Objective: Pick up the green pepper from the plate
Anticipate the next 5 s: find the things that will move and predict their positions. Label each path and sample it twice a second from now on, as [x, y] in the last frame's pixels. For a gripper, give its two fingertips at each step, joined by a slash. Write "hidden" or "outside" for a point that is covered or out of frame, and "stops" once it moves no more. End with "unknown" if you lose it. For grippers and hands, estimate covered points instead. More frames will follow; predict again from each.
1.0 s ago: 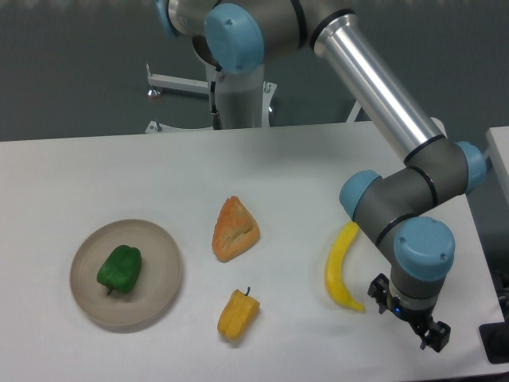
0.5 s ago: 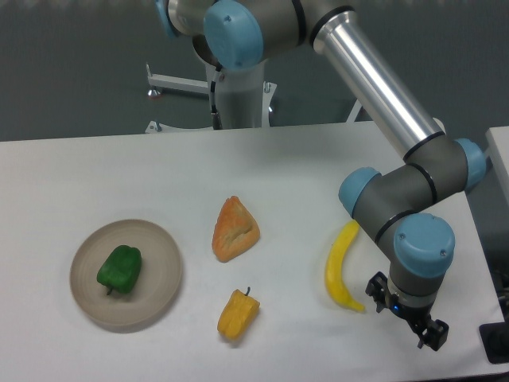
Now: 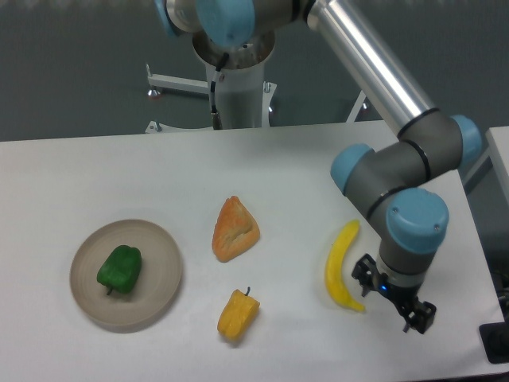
green bell pepper: [119, 269] [119, 269] [119, 269] [119, 269] [119, 269] [119, 269] [119, 269] [119, 269] [115, 271] [119, 272] [166, 268]
gripper: [410, 328]/[371, 294] [355, 301]/[314, 271] [257, 278]/[215, 257] [185, 275]/[141, 258] [153, 275]/[111, 256] [144, 274]/[104, 255] [140, 271]/[102, 252] [138, 272]/[100, 253] [131, 272]/[108, 260] [126, 271]/[111, 264] [179, 267]/[166, 258]

